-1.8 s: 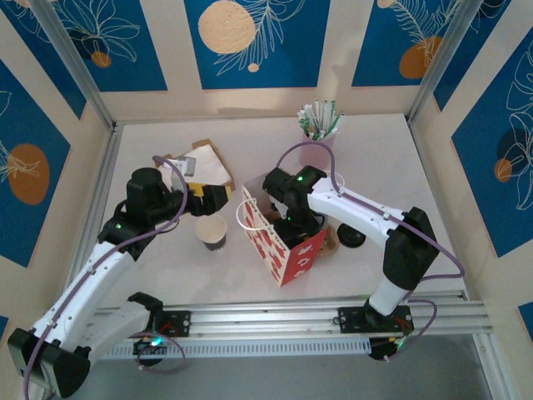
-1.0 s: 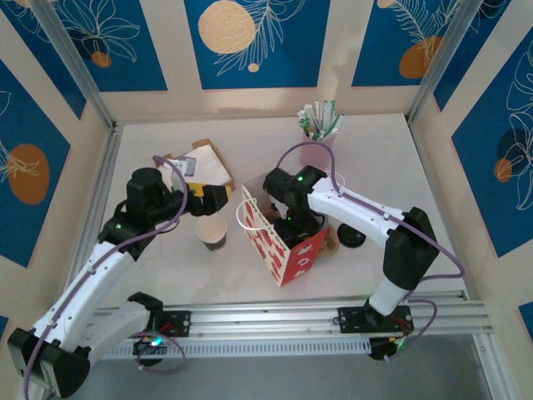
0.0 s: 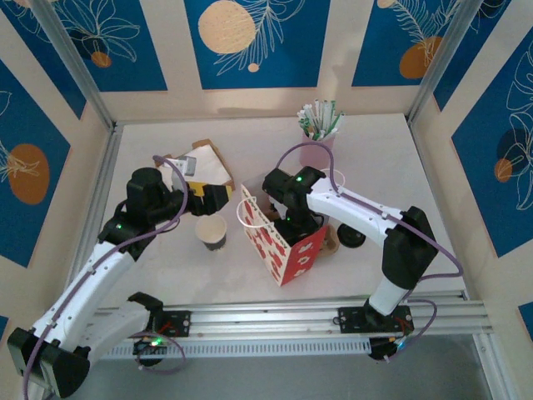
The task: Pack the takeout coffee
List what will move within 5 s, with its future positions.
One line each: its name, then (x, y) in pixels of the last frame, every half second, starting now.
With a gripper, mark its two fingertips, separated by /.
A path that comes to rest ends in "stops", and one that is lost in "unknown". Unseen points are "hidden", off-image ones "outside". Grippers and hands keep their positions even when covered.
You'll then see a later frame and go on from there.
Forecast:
robot's right gripper: (280, 249)/(302, 240) (280, 249)/(302, 240) (279, 249)/(302, 239) (278, 250)/(302, 239) (278, 249)/(302, 239) (278, 249)/(302, 238) (278, 248)/(302, 237) (277, 244)/(302, 233) (277, 241)/(302, 230) (275, 238)/(301, 226) (275, 235)/(302, 223)

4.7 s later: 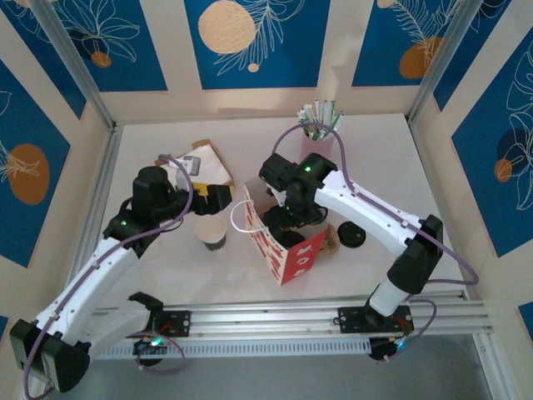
robot's left gripper: (213, 187)/(234, 189) (211, 186)/(232, 189) (210, 186)/(231, 189) (208, 185)/(229, 188) (206, 182)/(226, 187) (200, 179)/(220, 186) (189, 181)/(209, 189) (177, 182)/(200, 186) (197, 161)/(223, 157) (224, 139)/(245, 134) (240, 136)/(255, 132)
robot's right gripper: (275, 235)/(301, 224) (275, 234)/(301, 222) (274, 232)/(300, 220) (278, 228)/(299, 218) (279, 226)/(298, 217) (283, 218)/(303, 209) (294, 210)/(323, 198) (323, 180)/(356, 177) (343, 143)/(368, 153) (341, 123)/(356, 130) (330, 110)/(340, 114)

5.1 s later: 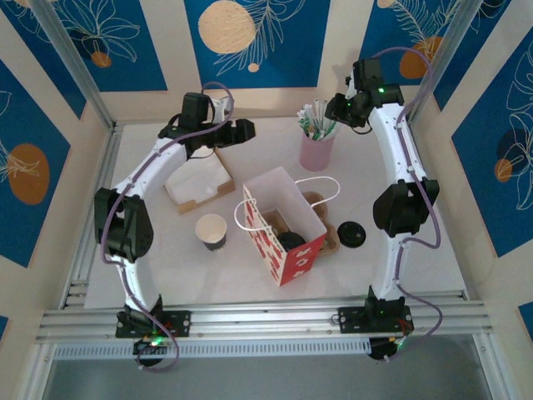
white wrapped straw: (326, 136) (326, 136) (326, 136) (326, 136) (326, 136) (326, 136) (324, 137) (324, 135) (330, 125) (334, 111) (323, 131)
robot's left gripper: (241, 136)/(256, 132) (242, 135)/(257, 131) (243, 134)/(257, 130) (243, 135)/(257, 130) (247, 135)/(261, 131) (251, 137)/(265, 133) (254, 139)/(268, 135) (252, 144)/(267, 141) (247, 135)/(266, 136) (237, 134)/(258, 142) (217, 160)/(237, 171)
robot's right gripper: (329, 114)/(340, 118) (332, 121)/(341, 124) (330, 124)/(339, 127) (329, 125)/(338, 128) (329, 125)/(338, 128) (328, 128)/(336, 130) (329, 129)/(331, 130) (328, 127)/(329, 127) (341, 106)/(342, 106) (355, 97)/(356, 98) (360, 117)/(361, 117)

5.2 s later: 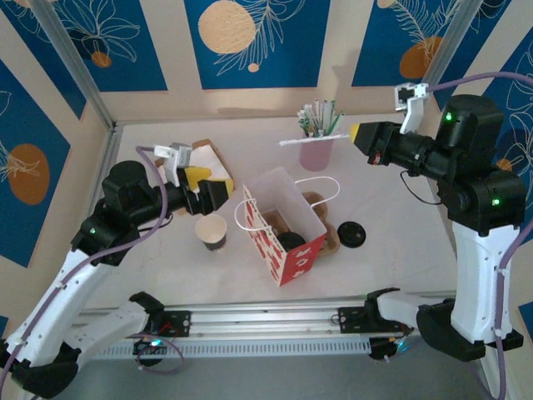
white wrapped straw: (319, 138) (295, 179) (285, 190) (276, 199) (268, 206) (263, 207) (266, 210) (277, 221) (284, 233) stops
robot's left gripper: (212, 172)/(232, 182) (208, 193)/(229, 199) (212, 193)/(234, 198) (216, 193)/(237, 198) (216, 193)/(238, 198) (213, 192)/(235, 196) (203, 194)/(229, 195) (196, 189)/(225, 188) (187, 169)/(212, 165) (191, 164)/(209, 162) (189, 172)/(201, 171)
robot's right gripper: (352, 129)/(352, 129) (320, 163)/(320, 163) (300, 184)/(301, 184) (280, 188)/(281, 187) (274, 191)/(275, 190) (264, 189)/(268, 188) (262, 183)/(272, 181) (264, 165)/(278, 161) (261, 118)/(277, 119) (258, 129)/(273, 132) (257, 134)/(271, 137)

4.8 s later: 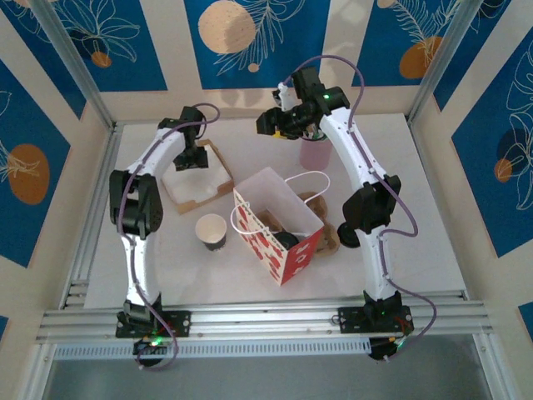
white paper napkin: (195, 175) (195, 175) (195, 175) (195, 175) (195, 175) (196, 176) (196, 172) (200, 163) (203, 153) (208, 144) (227, 131)
robot's left gripper: (187, 168)/(201, 167) (193, 175)/(202, 175) (195, 176)/(201, 176) (192, 177)/(202, 176) (192, 178)/(200, 177) (194, 177)/(199, 177) (194, 172)/(196, 172) (194, 171)/(194, 171) (194, 150)/(194, 150) (206, 134)/(206, 134) (217, 123)/(217, 123)
robot's right gripper: (257, 132)/(271, 135) (257, 135)/(271, 137) (257, 136)/(271, 139) (257, 137)/(271, 140) (256, 137)/(271, 140) (256, 137)/(270, 140) (256, 137)/(270, 140) (256, 137)/(270, 140) (249, 134)/(263, 136) (236, 136)/(250, 137) (236, 132)/(249, 124)

